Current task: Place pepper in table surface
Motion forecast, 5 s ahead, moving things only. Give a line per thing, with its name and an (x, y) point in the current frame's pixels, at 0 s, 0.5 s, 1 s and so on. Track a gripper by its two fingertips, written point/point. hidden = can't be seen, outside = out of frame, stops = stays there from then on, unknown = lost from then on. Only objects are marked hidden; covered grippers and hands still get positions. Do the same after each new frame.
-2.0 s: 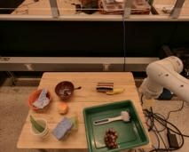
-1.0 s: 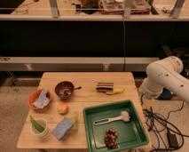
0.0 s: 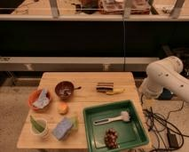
robot's right gripper: (145, 108)/(141, 90) (141, 107)/(134, 89) (121, 111)/(110, 94) (100, 117)/(86, 102) (83, 123)/(65, 111) (83, 123)/(64, 112) (67, 112)/(47, 109) (45, 106)/(23, 110) (31, 106)/(9, 115) (34, 109)/(12, 119) (36, 112)/(16, 121)

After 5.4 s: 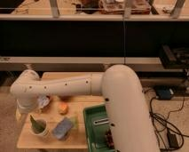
green pepper: (37, 125) (36, 126) (36, 127) (36, 127) (36, 127) (37, 128) (37, 128) (37, 126) (37, 123) (40, 118) (48, 108)
robot's right gripper: (37, 113)/(17, 122) (33, 116)/(22, 121) (34, 116)/(23, 122) (41, 112)/(17, 123) (41, 113)/(16, 124) (40, 116)/(19, 127) (34, 120)/(26, 124) (34, 119)/(27, 122) (33, 113)/(26, 116) (38, 108)/(29, 110) (46, 98)/(39, 99)

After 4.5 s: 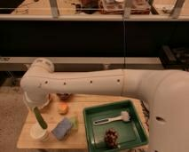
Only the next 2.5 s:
green pepper: (40, 118) (48, 108) (48, 106) (47, 109) (47, 112) (53, 116)
robot's right gripper: (38, 108)/(29, 110) (46, 98)/(39, 99) (47, 96)/(40, 96) (46, 100)/(39, 101) (52, 103)/(34, 104) (57, 105)/(34, 105)

